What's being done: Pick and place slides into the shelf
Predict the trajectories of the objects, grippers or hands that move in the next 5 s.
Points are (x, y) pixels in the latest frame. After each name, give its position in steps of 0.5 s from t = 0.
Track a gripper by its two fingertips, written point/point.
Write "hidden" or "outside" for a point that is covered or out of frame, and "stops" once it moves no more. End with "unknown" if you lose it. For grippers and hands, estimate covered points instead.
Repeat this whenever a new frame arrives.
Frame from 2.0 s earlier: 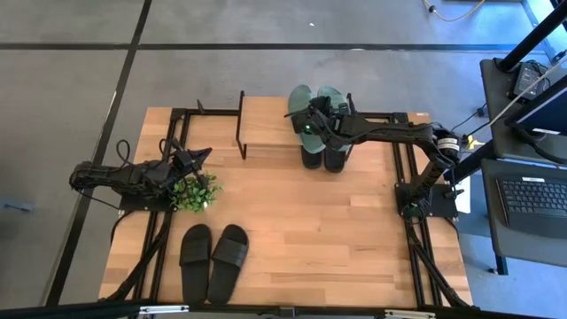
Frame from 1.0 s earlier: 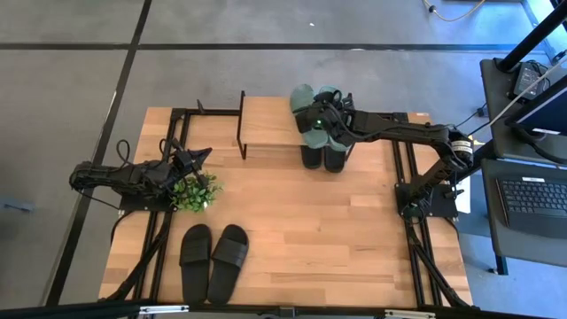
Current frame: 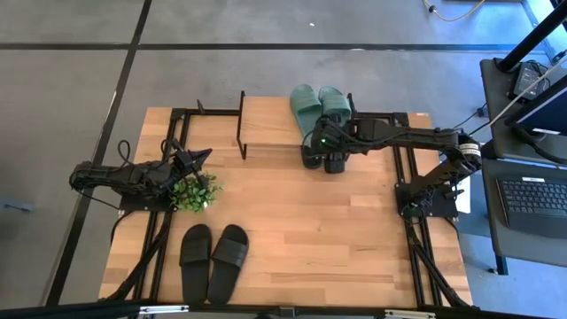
green slide: (307, 116) (307, 116) (305, 118) (305, 119) (305, 119) (305, 120) (304, 123) (304, 126) (304, 129) stops
green slide: (335, 118) (335, 118) (333, 121) (333, 121) (333, 121) (333, 121) (333, 127) (333, 129) stops
robot's right gripper: (322, 148)/(322, 136) (319, 153)/(318, 141) (314, 152)/(314, 145) (312, 152)/(313, 145) (308, 150)/(310, 144) (307, 153)/(309, 146) (307, 154)/(307, 152) (304, 156)/(305, 155) (304, 159)/(304, 158) (303, 162)/(304, 158) (305, 166)/(306, 159)

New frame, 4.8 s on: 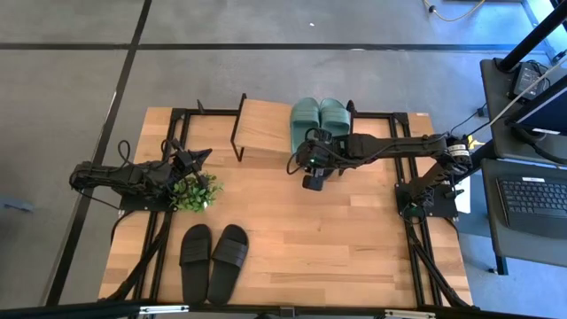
green slide: (335, 131) (335, 131) (335, 131) (333, 127) (332, 121) (330, 118) stops
robot's right gripper: (303, 163)/(305, 157) (327, 178)/(328, 171) (347, 187)/(348, 181) (342, 174)/(344, 168) (343, 166)/(345, 160) (336, 160)/(337, 155) (336, 159)/(338, 154) (327, 188)/(328, 182) (330, 184)/(331, 178) (330, 175)/(332, 169) (318, 177)/(320, 171)

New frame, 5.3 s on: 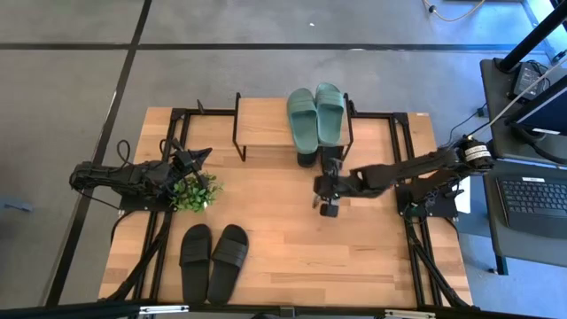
robot's left gripper: (211, 149)/(211, 149) (211, 146)/(211, 146) (204, 137)/(204, 137) (201, 134)/(201, 134) (208, 146)/(211, 158) (245, 174)/(243, 186) (253, 211)/(250, 222) (248, 242)/(245, 252) (237, 258)/(235, 268) (232, 248)/(232, 258) (235, 253)/(235, 263)
robot's right gripper: (314, 189)/(315, 182) (328, 189)/(329, 183) (335, 187)/(336, 180) (336, 188)/(337, 181) (336, 188)/(337, 182) (336, 189)/(338, 183) stops

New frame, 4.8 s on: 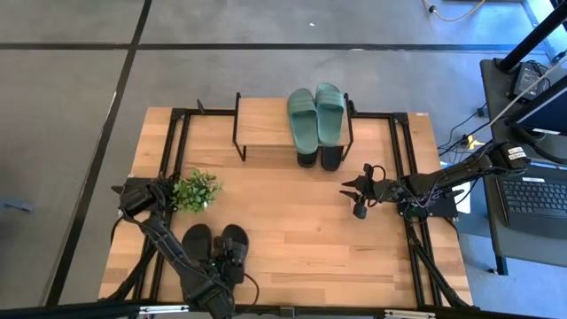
black slide: (228, 263) (227, 262) (232, 253) (246, 237) (266, 205) (272, 189) (277, 181) (280, 176) (282, 170) stops
robot's left gripper: (235, 252)/(234, 262) (235, 252)/(234, 261) (235, 244)/(235, 247) (247, 221)/(247, 221) (268, 182)/(268, 182) (273, 171)/(273, 171) (280, 167)/(280, 167) (285, 159)/(285, 159) (287, 156)/(287, 158) (288, 156)/(287, 159) (285, 148)/(285, 156)

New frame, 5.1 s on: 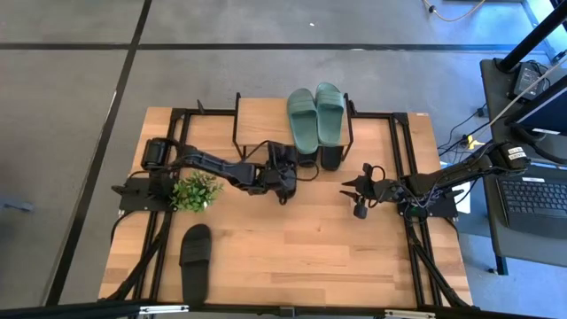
robot's left gripper: (286, 149)/(286, 158) (288, 153)/(288, 162) (288, 153)/(288, 162) (262, 165)/(264, 175) (262, 163)/(266, 172) (265, 161)/(268, 170) (265, 161)/(268, 170) (266, 160)/(270, 169) (258, 161)/(262, 170) (279, 181)/(282, 191) (292, 197)/(294, 207)
robot's right gripper: (340, 191)/(341, 185) (340, 191)/(341, 185) (340, 191)/(341, 185) (339, 190)/(340, 184) (333, 193)/(333, 187) (315, 191)/(316, 185) (300, 193)/(301, 188) (296, 195)/(296, 189) (296, 198)/(296, 192) (312, 202)/(312, 196) (337, 195)/(337, 189)

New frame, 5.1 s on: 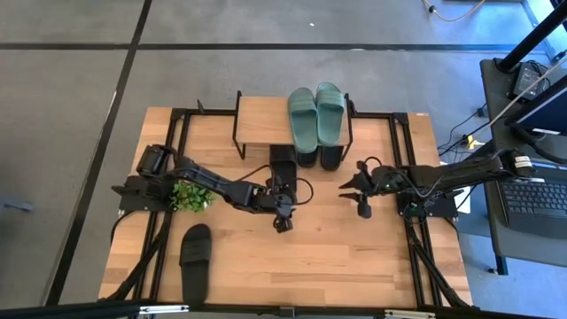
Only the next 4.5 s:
black slide: (283, 166) (283, 166) (283, 166) (283, 166) (283, 162) (283, 152) (283, 141) stops
robot's left gripper: (292, 198)/(295, 208) (291, 204)/(293, 213) (291, 206)/(293, 215) (289, 204)/(291, 213) (285, 196)/(287, 201) (284, 183)/(285, 186) (282, 169)/(283, 172) (283, 173)/(284, 176) (276, 186)/(277, 190) (270, 229)/(270, 232)

